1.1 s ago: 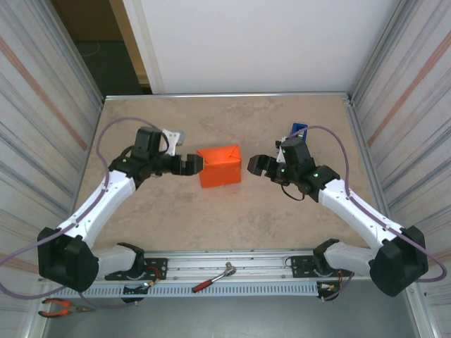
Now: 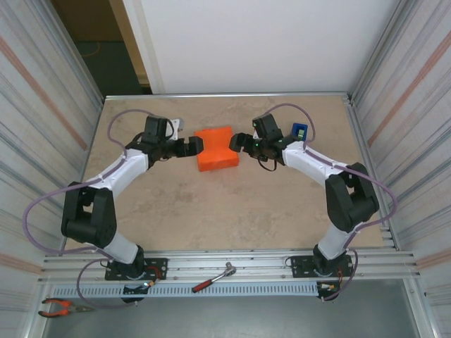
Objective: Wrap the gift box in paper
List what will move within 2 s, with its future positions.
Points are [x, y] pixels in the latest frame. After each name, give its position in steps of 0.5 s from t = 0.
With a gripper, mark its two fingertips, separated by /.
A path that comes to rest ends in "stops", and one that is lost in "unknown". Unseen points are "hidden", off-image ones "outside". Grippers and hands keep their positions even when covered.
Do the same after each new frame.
orange wrapped gift box: [216, 149] [214, 136] stops
robot's left gripper: [183, 148]/[202, 146] [156, 140]/[178, 139] [130, 153]/[154, 152] [142, 160]/[164, 162] [141, 158]/[164, 160]
robot's right gripper: [233, 145]/[251, 151] [282, 141]/[306, 149] [311, 147]/[335, 154] [312, 158]/[335, 163] [308, 154]/[331, 158]

